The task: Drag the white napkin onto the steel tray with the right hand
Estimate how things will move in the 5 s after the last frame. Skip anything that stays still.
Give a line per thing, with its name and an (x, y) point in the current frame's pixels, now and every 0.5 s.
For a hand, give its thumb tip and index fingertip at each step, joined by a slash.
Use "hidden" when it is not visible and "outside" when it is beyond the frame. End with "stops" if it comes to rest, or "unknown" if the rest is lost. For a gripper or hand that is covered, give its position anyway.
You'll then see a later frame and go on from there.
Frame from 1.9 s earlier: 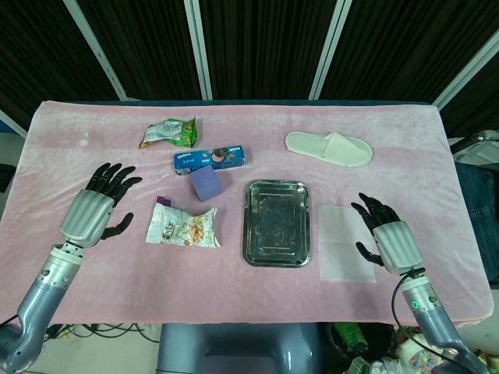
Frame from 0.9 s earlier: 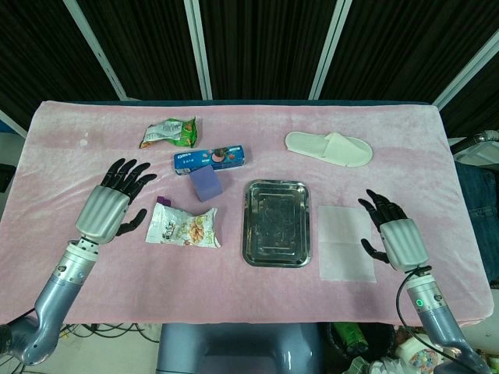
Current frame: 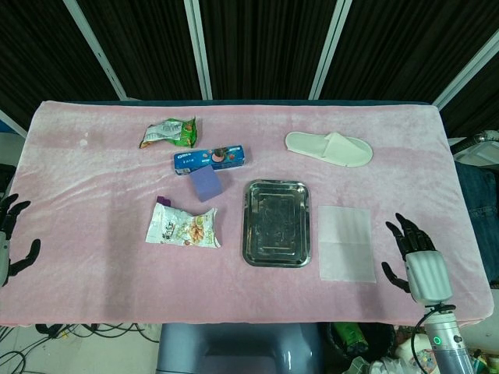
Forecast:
white napkin: (346, 244) (346, 244) (346, 244) (346, 244) (346, 244) (346, 244) (344, 242) (337, 234) (299, 234) (287, 233) (289, 227)
left robot hand: (37, 240)/(30, 203) (30, 246)/(21, 210) stops
right robot hand: (384, 263)/(387, 223) (373, 284)/(373, 245) (368, 286)/(368, 248) (363, 284)/(362, 251) (361, 282)/(360, 259) (359, 280)/(359, 270) (355, 279)/(356, 274) (349, 268)/(350, 265) (323, 265)/(324, 261) (306, 264)/(307, 260) (302, 260)/(303, 256)

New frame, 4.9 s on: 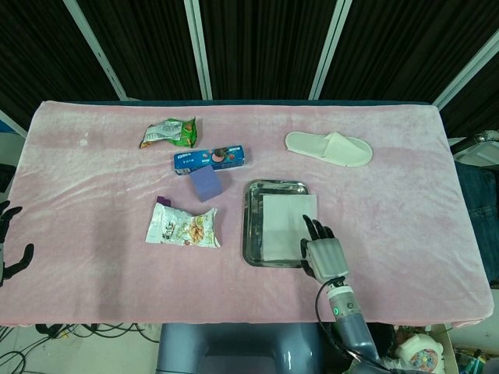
white napkin: (289, 228) (286, 224) (284, 222) (283, 221) stops
right robot hand: (302, 261)/(304, 257) (299, 258)/(299, 254) (296, 256)/(297, 252) (294, 256)/(295, 252) (292, 258)/(293, 253) (292, 258)/(292, 254) (291, 257)/(290, 249) (290, 257)/(287, 246) (288, 258)/(283, 247) (287, 258)/(284, 251) (290, 260)/(282, 239)

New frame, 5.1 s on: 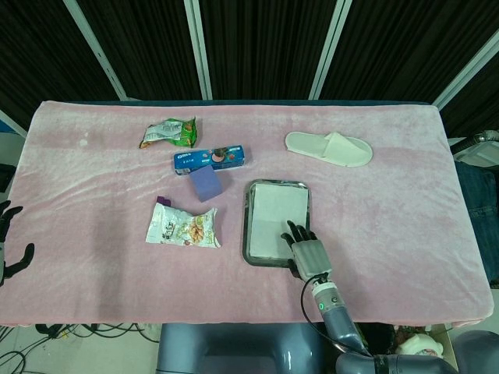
right robot hand: (290, 260)/(281, 236) (293, 253)/(285, 226) (283, 244)/(272, 217) (278, 237)/(266, 211) (278, 235)/(268, 210) (282, 237)/(271, 213) (285, 237)/(272, 214) (285, 238)/(271, 217) (281, 237)/(266, 217) stops

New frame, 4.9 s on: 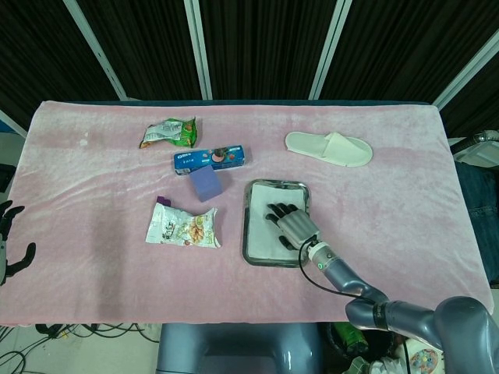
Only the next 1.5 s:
right robot hand: (281, 237)/(267, 217) (285, 234)/(271, 211) (323, 222)/(312, 191) (394, 242)/(396, 206)

